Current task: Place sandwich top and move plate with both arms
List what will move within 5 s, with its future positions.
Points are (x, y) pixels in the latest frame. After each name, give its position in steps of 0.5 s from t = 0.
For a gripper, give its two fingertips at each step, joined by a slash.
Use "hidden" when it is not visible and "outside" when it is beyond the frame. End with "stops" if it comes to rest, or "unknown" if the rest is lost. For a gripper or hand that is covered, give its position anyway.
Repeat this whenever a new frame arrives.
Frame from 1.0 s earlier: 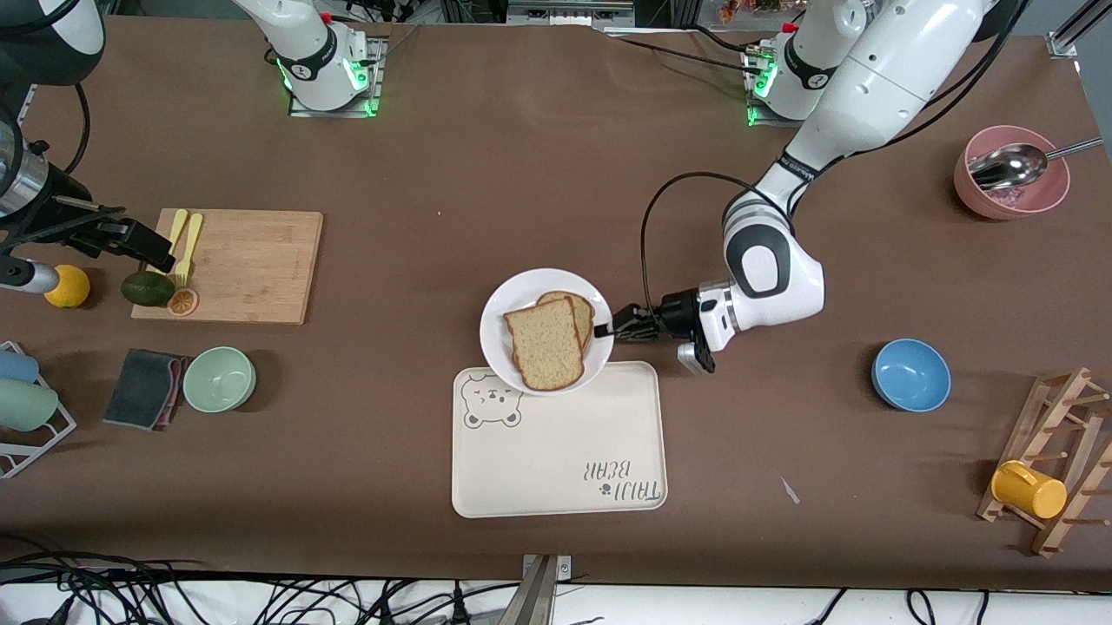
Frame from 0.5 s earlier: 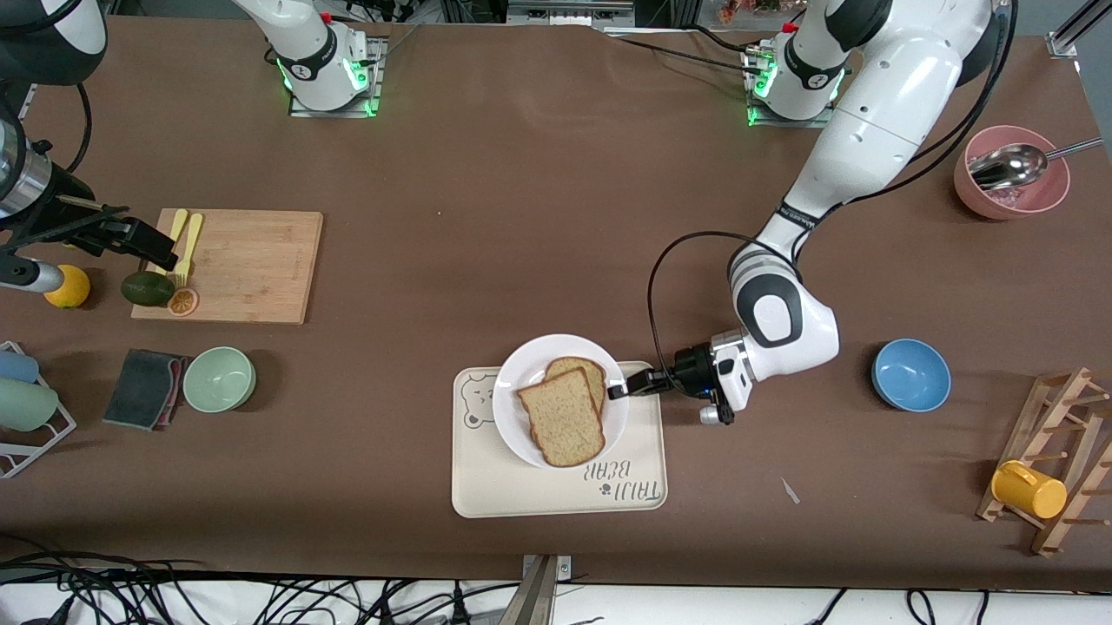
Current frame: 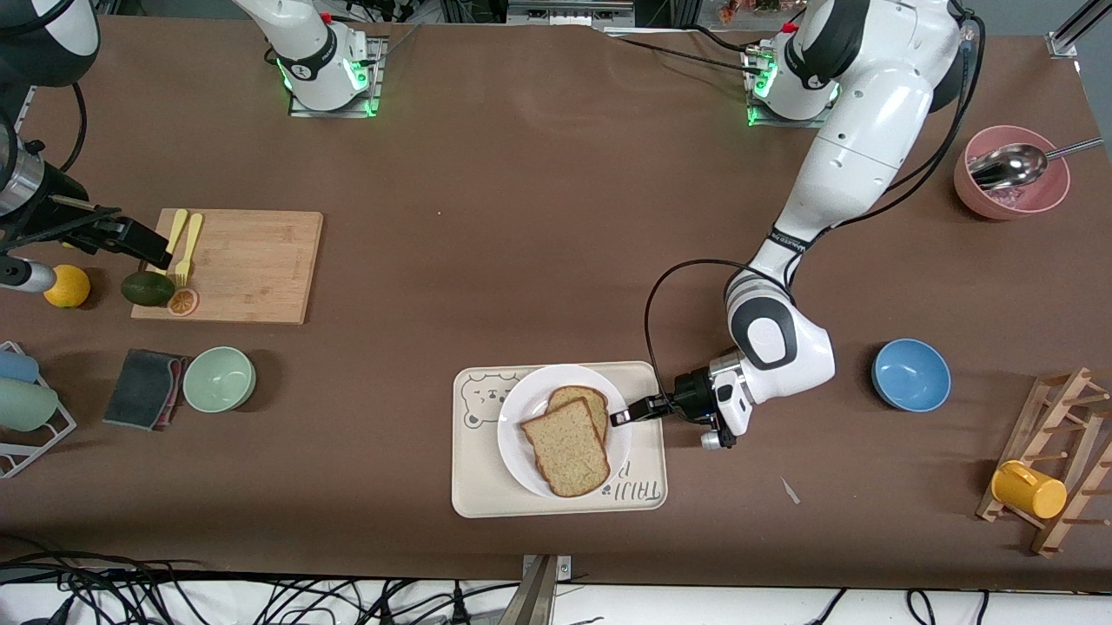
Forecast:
robot's left gripper: (613, 422)/(613, 422) (613, 430)/(614, 430) (612, 435)/(624, 434) (633, 450)/(648, 448) (664, 442)/(691, 439) (742, 428)/(780, 422) (862, 392)/(913, 382) (958, 334)/(1018, 321) (983, 294)/(1047, 278) (974, 253)/(1038, 238) (975, 232)/(1042, 219)
robot's right gripper: (100, 248)/(165, 262) (98, 240)/(163, 255) (97, 239)/(162, 254) (94, 238)/(155, 254) (67, 236)/(130, 255) (52, 231)/(117, 250) (60, 230)/(126, 248) (66, 230)/(131, 248) (71, 230)/(136, 247) stops

